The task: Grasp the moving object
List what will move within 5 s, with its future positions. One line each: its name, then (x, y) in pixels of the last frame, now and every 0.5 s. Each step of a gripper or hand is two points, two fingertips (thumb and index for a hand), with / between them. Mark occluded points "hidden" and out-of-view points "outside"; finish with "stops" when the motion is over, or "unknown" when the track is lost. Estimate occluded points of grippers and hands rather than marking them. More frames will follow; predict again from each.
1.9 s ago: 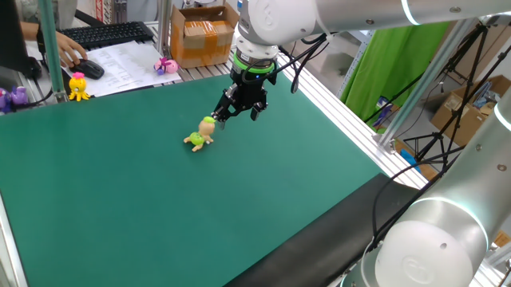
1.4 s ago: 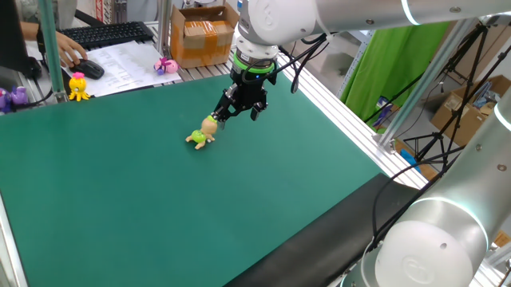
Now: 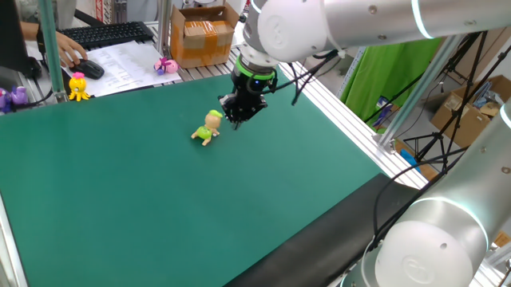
crawling baby toy in green: (208, 128) (209, 126) (211, 125) (211, 124) (213, 122) (213, 120) (214, 119) (215, 117) (216, 116) stops
gripper: (231, 127)/(232, 127) (227, 120)/(227, 120) (222, 115)/(222, 115) (226, 115)/(226, 115) (228, 116)/(228, 116) (221, 112)/(221, 112) (224, 111)/(224, 111) (226, 110)/(226, 110) (223, 106)/(224, 106) (216, 105)/(230, 105) (208, 105)/(234, 105)

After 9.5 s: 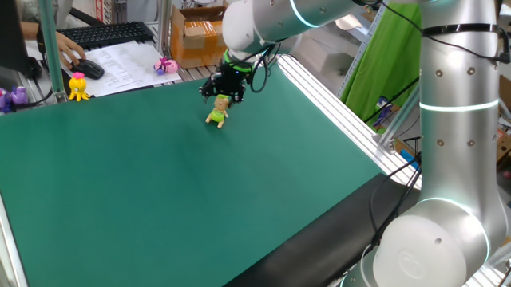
gripper: (205, 102)/(228, 107) (205, 105)/(227, 110) (209, 107)/(223, 110) (212, 108)/(220, 109) (212, 108)/(220, 109) (212, 108)/(220, 109) (212, 108)/(220, 109) (208, 105)/(215, 107) (201, 102)/(218, 107) (202, 106)/(218, 110) (202, 109)/(217, 112)

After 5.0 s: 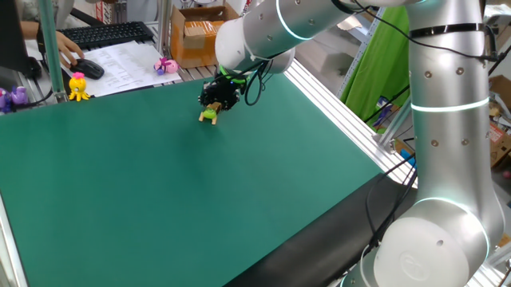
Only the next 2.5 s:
crawling baby toy in green: (211, 111) (211, 110) (212, 106) (215, 104) (217, 102) (219, 101)
human hand: (65, 66)/(77, 64) (65, 66)/(77, 64) (65, 66)/(77, 64) (71, 55)/(81, 56) (77, 45)/(85, 49) (81, 38)/(87, 45)
gripper: (203, 109)/(216, 112) (204, 108)/(215, 110) (205, 104)/(217, 106) (209, 101)/(220, 102) stops

